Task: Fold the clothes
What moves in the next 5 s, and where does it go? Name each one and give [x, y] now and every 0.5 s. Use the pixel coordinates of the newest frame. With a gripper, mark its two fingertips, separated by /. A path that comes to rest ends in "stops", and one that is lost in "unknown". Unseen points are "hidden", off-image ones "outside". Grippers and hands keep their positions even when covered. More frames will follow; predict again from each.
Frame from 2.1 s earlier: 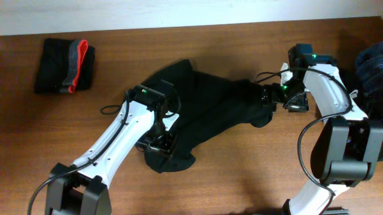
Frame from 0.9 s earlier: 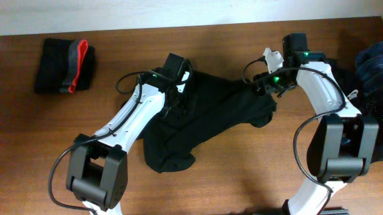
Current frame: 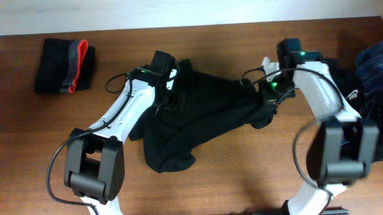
robot's left gripper: [156, 102]/[181, 105] [153, 102]/[179, 104] [154, 102]/[179, 104] [157, 84]/[181, 86] [167, 82]/[184, 84] [184, 77]/[202, 82] [182, 77]/[199, 82] [187, 79]/[191, 81] [182, 58]/[182, 58] [153, 36]/[153, 36] [137, 29]/[159, 31]
robot's right gripper: [265, 99]/[265, 99] [278, 117]/[278, 117] [271, 141]/[281, 142] [269, 82]/[290, 85] [251, 84]/[270, 84] [238, 96]/[255, 94] [237, 92]/[254, 90] [238, 92]/[255, 90] [239, 92]/[257, 90] stops

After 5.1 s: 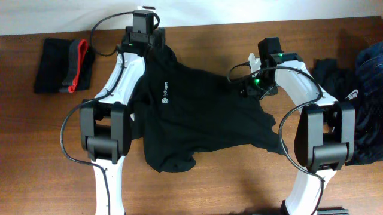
black polo shirt with white logo: [197, 110] [197, 110] [197, 110] [197, 110] [198, 109] [198, 109] [201, 105] [203, 101] stops
robot's left gripper: [136, 34]/[159, 36] [148, 58]/[168, 61] [152, 67]/[171, 69] [154, 71]/[173, 73] [153, 71]/[172, 74] [153, 71]/[172, 74] [145, 72]/[164, 73] [145, 71]/[164, 73] [136, 58]/[157, 59] [147, 75]/[163, 74] [160, 93]/[181, 98]
robot's right gripper: [241, 94]/[259, 92] [251, 88]/[270, 88] [248, 88]/[266, 88] [256, 88]/[256, 88] [247, 91]/[260, 91] [255, 84]/[255, 84] [271, 45]/[284, 44] [271, 56]/[294, 53] [270, 82]/[295, 82] [267, 99]/[293, 101] [259, 99]/[285, 99]

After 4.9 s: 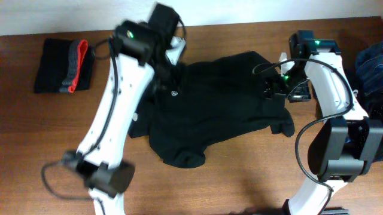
robot's left gripper: [162, 86]/[182, 91] [140, 122]/[164, 120] [126, 134]/[144, 125] [127, 139]/[146, 129] [132, 137]/[140, 133] [113, 134]/[120, 130] [106, 128]/[116, 124] [114, 116]/[123, 113] [133, 122]/[133, 122] [145, 118]/[145, 118] [148, 122]/[148, 122]
robot's right gripper: [263, 99]/[288, 100] [253, 98]/[279, 96] stops

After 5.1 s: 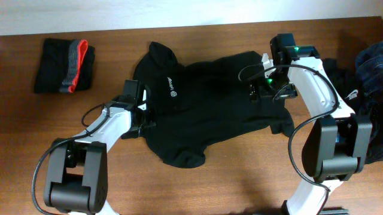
black polo shirt with white logo: [202, 101] [196, 101] [190, 102] stops
robot's left gripper: [148, 122]/[148, 122] [138, 122]/[138, 122] [121, 113]/[128, 115] [135, 101]/[149, 102] [146, 118]/[161, 119] [140, 129]/[155, 130] [139, 132]/[154, 133] stops
robot's right gripper: [251, 98]/[277, 96] [251, 93]/[277, 91] [251, 92]/[277, 90] [263, 106]/[291, 107] [276, 109]/[303, 119] [270, 121]/[296, 131] [265, 129]/[289, 142] [263, 126]/[279, 135] [271, 129]/[273, 130] [273, 104]/[275, 104] [270, 109]/[273, 109]

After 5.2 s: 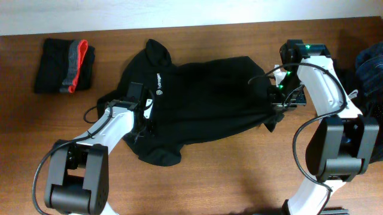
robot's left gripper: [139, 132]/[154, 133] [139, 132]/[154, 133] [138, 109]/[158, 110] [133, 50]/[160, 52] [144, 70]/[166, 72] [144, 66]/[166, 68] [149, 71]/[164, 73] [149, 70]/[164, 72] [149, 70]/[164, 72] [145, 70]/[160, 71] [144, 63]/[160, 64]
robot's right gripper: [275, 112]/[278, 113] [273, 126]/[284, 127] [278, 89]/[295, 91] [267, 53]/[292, 53] [251, 63]/[273, 57] [238, 65]/[257, 57] [240, 63]/[257, 56] [240, 70]/[254, 64] [252, 64]/[252, 64] [253, 60]/[272, 54] [249, 61]/[273, 55]

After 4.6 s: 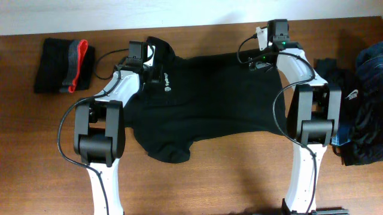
robot's left gripper: [145, 70]/[160, 71] [144, 59]/[160, 60] [145, 61]/[156, 62] [145, 63]/[145, 63] [148, 46]/[148, 46] [151, 52]/[151, 52] [152, 64]/[152, 64] [157, 94]/[157, 94] [165, 120]/[165, 120] [166, 128]/[166, 128] [160, 150]/[160, 150]
robot's right gripper: [252, 60]/[275, 53] [243, 62]/[267, 56] [218, 89]/[219, 89] [219, 94]/[219, 94] [203, 106]/[203, 106] [181, 132]/[181, 132] [184, 127]/[184, 127] [225, 87]/[238, 87] [226, 84]/[244, 83] stops

